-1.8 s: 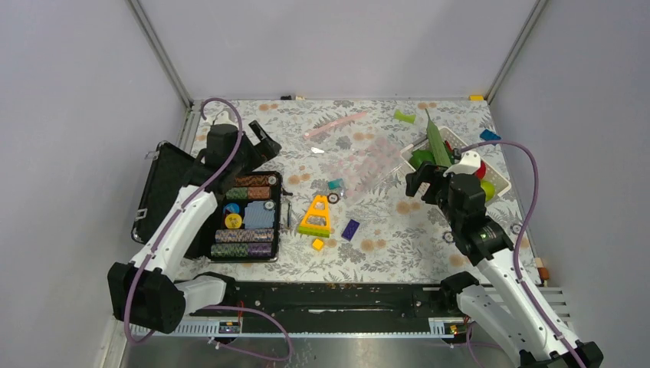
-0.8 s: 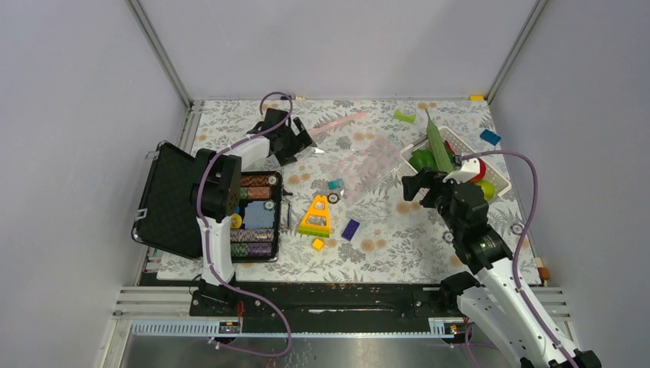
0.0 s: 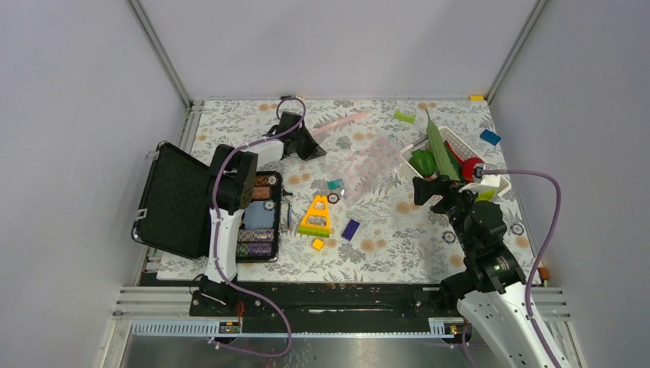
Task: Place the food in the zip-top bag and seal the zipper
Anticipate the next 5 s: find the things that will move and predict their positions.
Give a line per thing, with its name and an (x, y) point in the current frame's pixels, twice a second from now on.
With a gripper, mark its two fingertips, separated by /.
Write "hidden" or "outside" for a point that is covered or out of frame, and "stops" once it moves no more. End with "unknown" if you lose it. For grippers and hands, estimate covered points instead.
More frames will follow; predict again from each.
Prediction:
clear zip-top bag with pink zipper: (354, 155) (354, 155) (354, 155) (351, 153) (346, 152) (346, 162) (354, 199) (351, 227) (371, 231) (385, 233) (386, 235)
robot's left gripper: (325, 153)/(325, 153) (314, 102)/(315, 101) (306, 148)/(328, 138) (294, 159)/(317, 150) (286, 167)/(309, 157) (259, 162)/(283, 151) (255, 172)/(278, 159) (249, 179)/(273, 164) (263, 196)/(285, 183) (317, 221)/(336, 217) (336, 230)/(353, 226)
robot's right gripper: (414, 177)/(440, 181) (407, 182)/(433, 185) (385, 175)/(408, 186) (367, 158)/(386, 172) (372, 159)/(373, 159) (358, 130)/(358, 130) (343, 189)/(343, 189) (382, 205)/(385, 204) (407, 190)/(411, 189) (407, 193)/(412, 192) (410, 198)/(415, 198)

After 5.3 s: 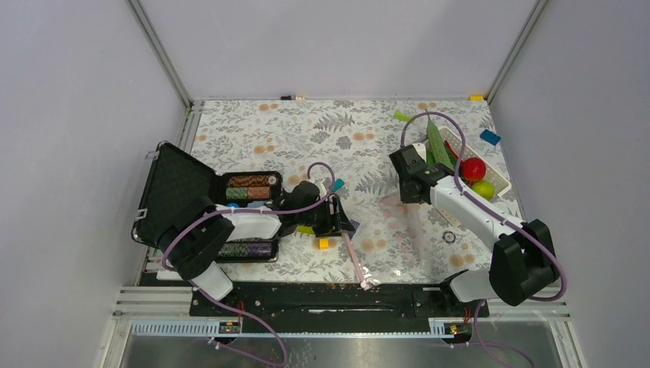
clear zip-top bag with pink zipper: (387, 236) (389, 236) (390, 235) (375, 218) (337, 176) (327, 173) (332, 178) (334, 173) (333, 160) (342, 160) (343, 166)
robot's left gripper: (342, 234)/(355, 230) (351, 233)/(359, 231) (360, 227)/(365, 226) (356, 220)/(357, 220) (324, 178)/(324, 178) (317, 166)/(318, 166) (320, 166)/(321, 165) (311, 169)/(339, 162) (292, 169)/(322, 163) (312, 169)/(337, 162) (315, 164)/(339, 157)
robot's right gripper: (410, 198)/(416, 197) (410, 199)/(416, 199) (410, 201)/(415, 201) (401, 196)/(431, 196) (376, 184)/(403, 176) (323, 191)/(344, 175) (329, 175)/(342, 170) (337, 172)/(337, 172) stops

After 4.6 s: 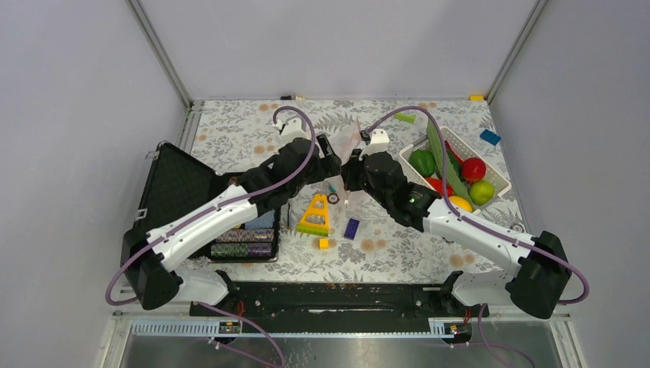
clear zip-top bag with pink zipper: (343, 161) (342, 168) (343, 168) (339, 167) (335, 166) (339, 168) (342, 173) (345, 177) stops
small teal block: (334, 187) hidden (334, 187) (335, 186) (336, 186) (338, 185) (344, 183) (350, 182) stops
robot's left gripper: (315, 167)/(339, 160) (314, 160)/(338, 154) (318, 161)/(338, 156) (330, 169)/(335, 167) (297, 151)/(298, 150) (321, 154)/(321, 154) (350, 161)/(351, 162) stops
robot's right gripper: (339, 168)/(339, 168) (339, 175)/(339, 175) (339, 173)/(339, 173) (344, 168)/(344, 168) (354, 141)/(354, 141) (372, 166)/(373, 166) (365, 166)/(394, 164) (413, 114)/(442, 116) (414, 115)/(438, 113) (420, 113)/(439, 113) (426, 121)/(437, 122)

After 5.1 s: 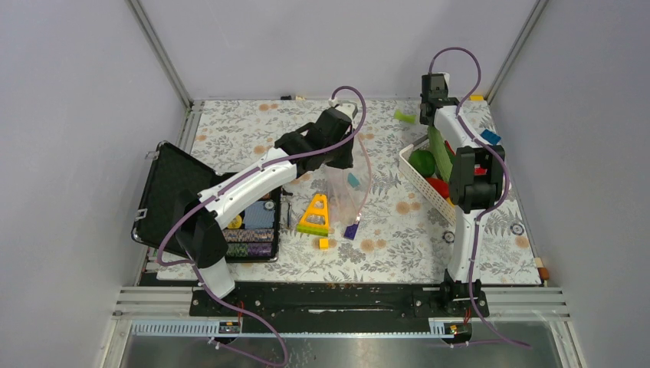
clear zip-top bag with pink zipper: (347, 180) (345, 180) (346, 179) (346, 178) (344, 178) (342, 178) (340, 178) (340, 179) (341, 180) (349, 176) (357, 166)
long green cucumber: (444, 159) (449, 158) (453, 147) (435, 134) (412, 131) (390, 129) (378, 127) (375, 130) (370, 135) (362, 150) (360, 165)
robot's left gripper: (351, 160)/(351, 160) (351, 161)/(352, 161) (351, 159)/(352, 159) (351, 159)/(351, 159) (348, 159)/(349, 159) (351, 160)/(351, 160) (347, 160)/(348, 160) (347, 161)/(347, 161) (345, 165)/(346, 164) (346, 157)/(346, 157) (346, 143)/(347, 143)
robot's right gripper: (430, 121)/(436, 122) (440, 117)/(443, 117) (472, 92)/(475, 92) (439, 78)/(442, 78) (413, 83)/(414, 81) (403, 71)/(403, 70) (401, 69)/(402, 68) (405, 68)/(405, 67) (399, 76)/(399, 75) (369, 101)/(371, 100) (349, 128)/(352, 126)

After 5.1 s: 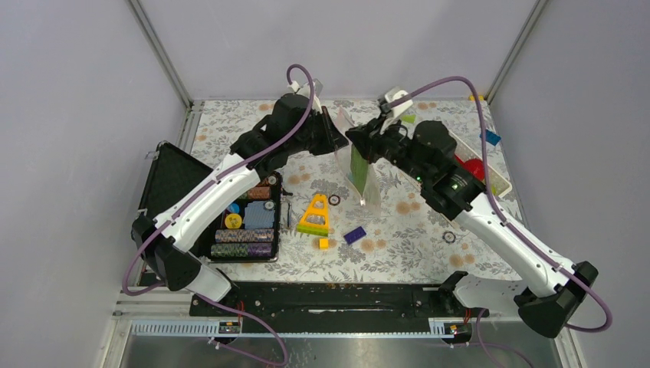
long green cucumber: (360, 167) (370, 173) (371, 185) (361, 187) (347, 190) (347, 188) (349, 186) (350, 188) (350, 186) (349, 183) (345, 178)
robot's right gripper: (346, 131)/(349, 130) (352, 132)/(355, 131) (354, 132)/(357, 131) (339, 144)/(356, 133) (337, 147)/(365, 125) (413, 127)/(446, 127) (413, 153)/(440, 159) (412, 154)/(438, 160) (413, 160)/(438, 167) stops

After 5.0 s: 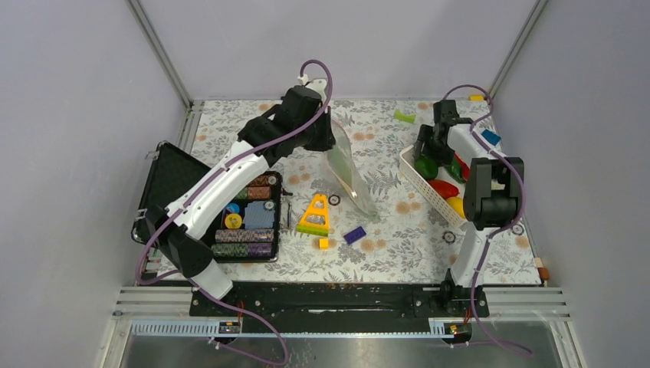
clear zip-top bag with pink zipper: (347, 168) (318, 132) (333, 152) (320, 143) (306, 134) (319, 136) (330, 140) (335, 148) (331, 149) stops
long green cucumber: (345, 178) (300, 142) (346, 154) (321, 146) (295, 138) (315, 145) (327, 147) (333, 154) (330, 160) stops
green bell pepper: (426, 165) (442, 160) (415, 150) (396, 143) (377, 137) (357, 124) (345, 116) (338, 122) (341, 126) (345, 131) (349, 135)
small teal block: hidden (351, 180) (351, 180) (354, 187) (357, 194) (357, 196) (357, 196) (357, 196) (356, 197) stops
robot's left gripper: (334, 141)/(334, 141) (323, 107)/(324, 107) (345, 131)/(346, 131) (330, 121)/(331, 121) (292, 94)/(293, 94) (310, 102)/(311, 101) (317, 109)/(318, 109) (321, 118)/(321, 118) (320, 118)/(321, 118) (320, 123)/(320, 123) (320, 125)/(321, 125)
robot's right gripper: (417, 159)/(437, 165) (432, 151)/(453, 157) (408, 141)/(426, 146) (376, 136)/(386, 131) (375, 136)/(383, 133) (360, 118)/(363, 117) (345, 113)/(348, 112) (338, 118)/(344, 118) (339, 123)/(349, 122) (330, 142)/(348, 136) (343, 138)/(362, 131)

